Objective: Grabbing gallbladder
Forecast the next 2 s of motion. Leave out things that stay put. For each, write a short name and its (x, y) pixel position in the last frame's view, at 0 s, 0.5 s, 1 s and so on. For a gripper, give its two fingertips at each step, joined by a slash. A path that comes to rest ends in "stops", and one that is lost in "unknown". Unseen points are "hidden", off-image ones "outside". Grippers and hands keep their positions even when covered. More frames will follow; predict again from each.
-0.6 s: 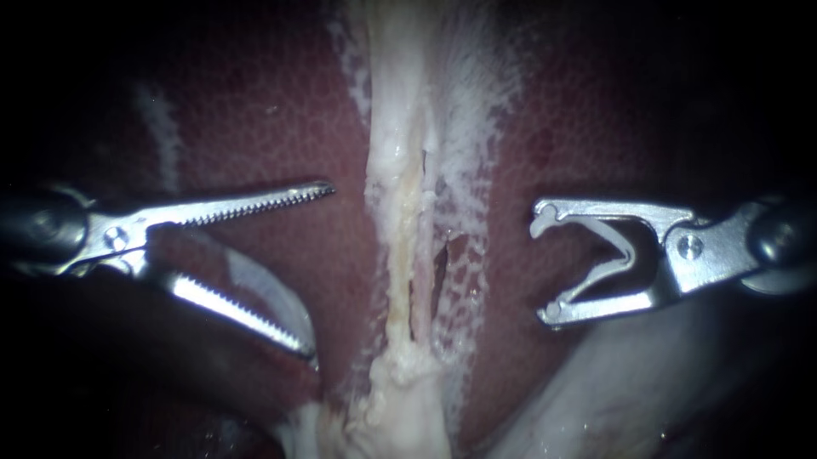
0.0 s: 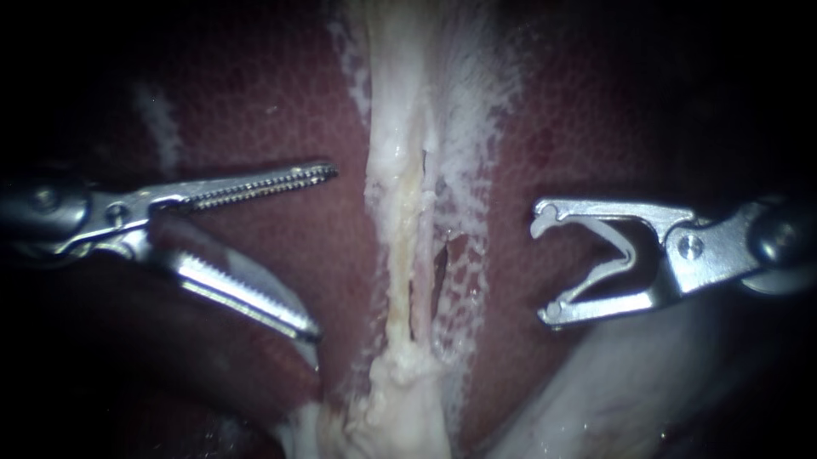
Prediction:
left gripper: (334, 170)/(317, 335) (357, 153)/(356, 303) (377, 166)/(378, 272) (396, 187)/(397, 241) (411, 204)/(411, 217)

